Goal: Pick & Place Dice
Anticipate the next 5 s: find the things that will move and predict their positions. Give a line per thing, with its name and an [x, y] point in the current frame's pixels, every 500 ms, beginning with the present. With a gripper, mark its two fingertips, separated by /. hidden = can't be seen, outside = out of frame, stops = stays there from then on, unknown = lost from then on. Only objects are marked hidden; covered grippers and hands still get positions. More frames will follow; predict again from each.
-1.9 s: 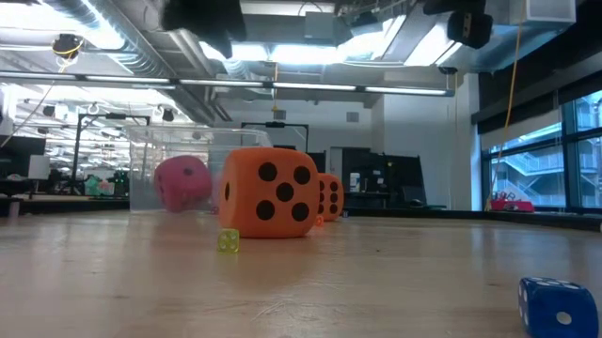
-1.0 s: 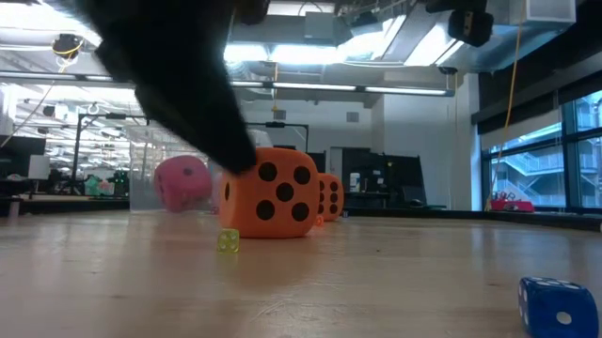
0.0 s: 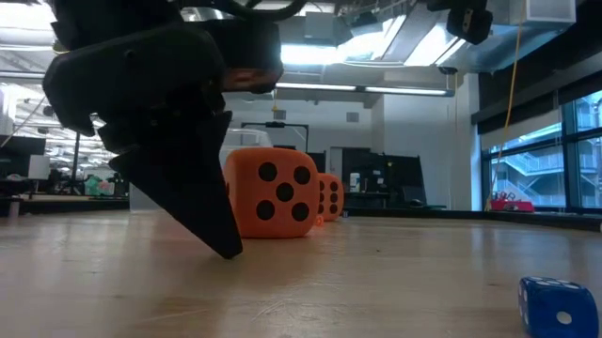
small translucent yellow die: hidden hidden hidden hidden hidden [214, 143] [211, 152] [211, 155] hidden hidden hidden
robot's left gripper: [227, 242]/[231, 251] [212, 280]/[212, 282] [239, 163]/[239, 162] outside [208, 67]/[209, 67] [215, 129]/[216, 129] [210, 154]/[213, 153] [208, 148]/[215, 146] [202, 146]/[220, 138] [252, 85]/[258, 69] [296, 90]/[288, 77]

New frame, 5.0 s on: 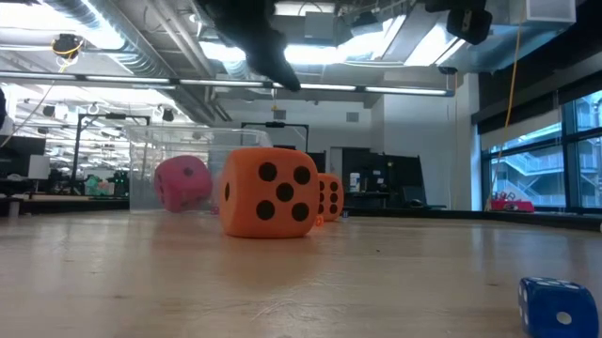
large orange foam die: [269, 192] [269, 192] [269, 192] [269, 192] [269, 192] [270, 192] [271, 192] [271, 192] [268, 176] [259, 136] [251, 96]
robot's left gripper: [296, 90]/[288, 77] [301, 96]/[276, 88] [268, 103]/[245, 107] [268, 116]/[251, 119] [282, 110]/[279, 106] [285, 144]/[282, 162] [265, 199]/[268, 230] [252, 232]/[252, 245] [255, 225]/[255, 236] [271, 159]/[274, 161] [267, 79]/[269, 78]

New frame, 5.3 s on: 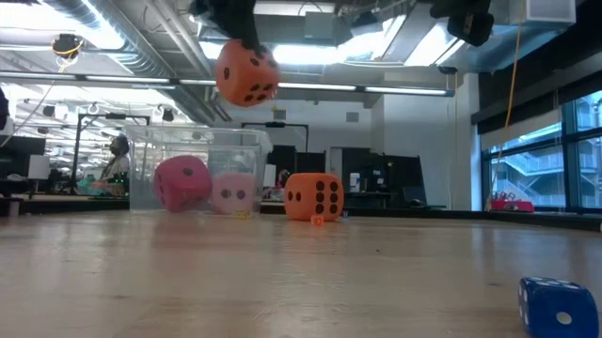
large orange foam die: [246, 72] [231, 109] [218, 138] [219, 141] [224, 147] [230, 154] stops
robot's left gripper: [250, 52]/[253, 52] [213, 104]/[215, 104] [225, 123]/[226, 122] [222, 123]/[227, 123] [226, 124]/[239, 120] [222, 103]/[237, 97] [218, 87]/[233, 80] [220, 87]/[235, 78] [223, 85]/[238, 75] [223, 84]/[238, 75] [229, 81]/[245, 70]
robot's right gripper: [433, 14]/[433, 14] [431, 12]/[431, 12] [432, 15]/[432, 15] [433, 16]/[433, 16] [432, 25]/[432, 25] [425, 61]/[425, 61] [399, 106]/[399, 106] [352, 158]/[352, 159] [343, 174]/[344, 175] [343, 187]/[352, 193] [337, 195]/[349, 201]

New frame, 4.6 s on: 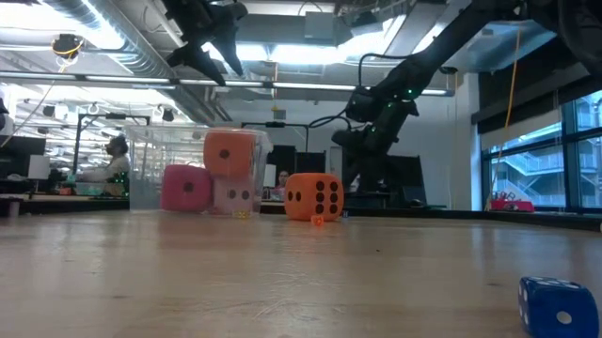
small translucent blue die: [344, 214] [344, 214] [344, 214] [344, 214] [347, 214] hidden hidden hidden [366, 213] stops
robot's left gripper: [223, 84]/[238, 75] [229, 81]/[245, 70] [230, 81]/[245, 70] [235, 77]/[250, 66] [235, 77]/[250, 65] [241, 73]/[256, 60] [236, 75]/[251, 62] [229, 73]/[244, 61] [229, 72]/[244, 60] [231, 71]/[246, 58] [233, 69]/[248, 56]
robot's right gripper: [342, 187]/[354, 194] [335, 195]/[346, 200] [337, 205]/[349, 209] [339, 208]/[352, 214] [341, 213]/[349, 216] [339, 213]/[344, 215] [353, 217]/[353, 217] [362, 211]/[362, 211] [350, 190]/[350, 190] [357, 204]/[357, 204] [366, 205]/[366, 205]

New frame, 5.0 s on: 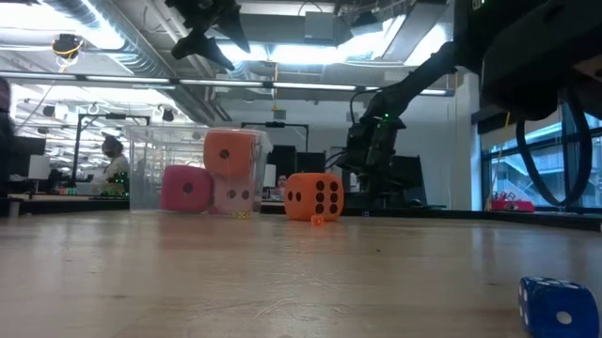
small translucent blue die: [366, 213] [366, 213] [378, 214] [381, 215] [383, 215] [383, 215] [383, 215] [385, 215] [388, 216] [391, 216] [387, 194]
robot's left gripper: [233, 69]/[248, 56] [237, 66]/[252, 51] [237, 66]/[252, 52] [238, 65]/[252, 51] [237, 65]/[252, 52] [238, 65]/[252, 51] [243, 60]/[257, 46] stops
robot's right gripper: [366, 205]/[366, 205] [366, 209]/[366, 209] [392, 210]/[392, 210] [377, 173]/[377, 173] [371, 192]/[382, 194] [373, 201]/[386, 204] [381, 211]/[392, 213] [374, 215]/[386, 218] [379, 217]/[384, 218] [386, 216]/[389, 217] [385, 204]/[388, 205]

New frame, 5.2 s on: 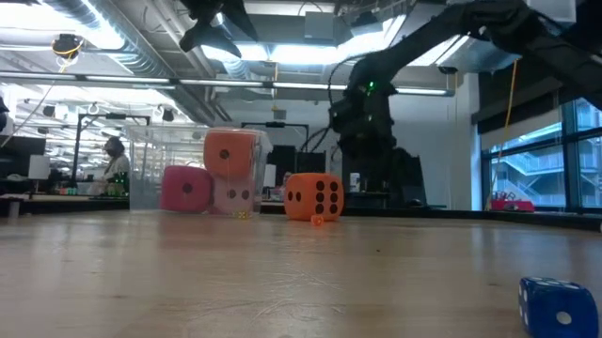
small translucent blue die: [385, 185] [366, 143] [303, 75] [276, 44] [268, 14] hidden hidden hidden hidden hidden hidden
robot's left gripper: [242, 58]/[256, 42] [230, 45]/[244, 29] [210, 50]/[224, 36] [195, 43]/[208, 28] [221, 25]/[225, 12] outside outside outside outside stops
robot's right gripper: [379, 186]/[382, 188] [366, 143]/[368, 145] [300, 79]/[302, 83] [268, 64]/[270, 68] [262, 16]/[263, 22] outside outside outside outside outside outside

